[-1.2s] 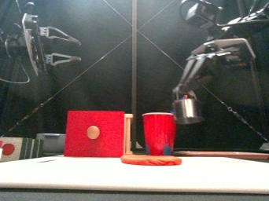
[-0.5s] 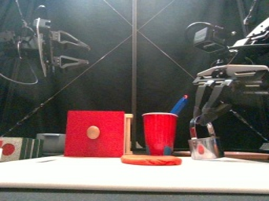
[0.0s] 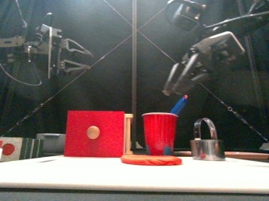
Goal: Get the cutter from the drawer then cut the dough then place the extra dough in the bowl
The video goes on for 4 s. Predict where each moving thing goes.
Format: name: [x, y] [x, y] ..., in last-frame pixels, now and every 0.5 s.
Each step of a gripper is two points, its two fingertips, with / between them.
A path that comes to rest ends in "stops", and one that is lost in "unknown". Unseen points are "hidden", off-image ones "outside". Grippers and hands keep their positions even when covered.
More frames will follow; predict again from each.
red drawer with wooden knob: [96, 134] [96, 134] [96, 134] [97, 134] [99, 134] [104, 135] stops
robot's left gripper: [83, 67]/[87, 52] [97, 83]/[103, 77] [105, 107]/[108, 108] [114, 123]/[116, 124] [114, 125]/[116, 125] stops
robot's right gripper: [189, 89]/[173, 92] [129, 90]/[128, 93] [93, 100]/[93, 100] [88, 117]/[88, 117] [91, 124]/[91, 124] [94, 120]/[94, 120] [89, 121]/[89, 121] [93, 128]/[93, 128] [98, 133]/[98, 133]

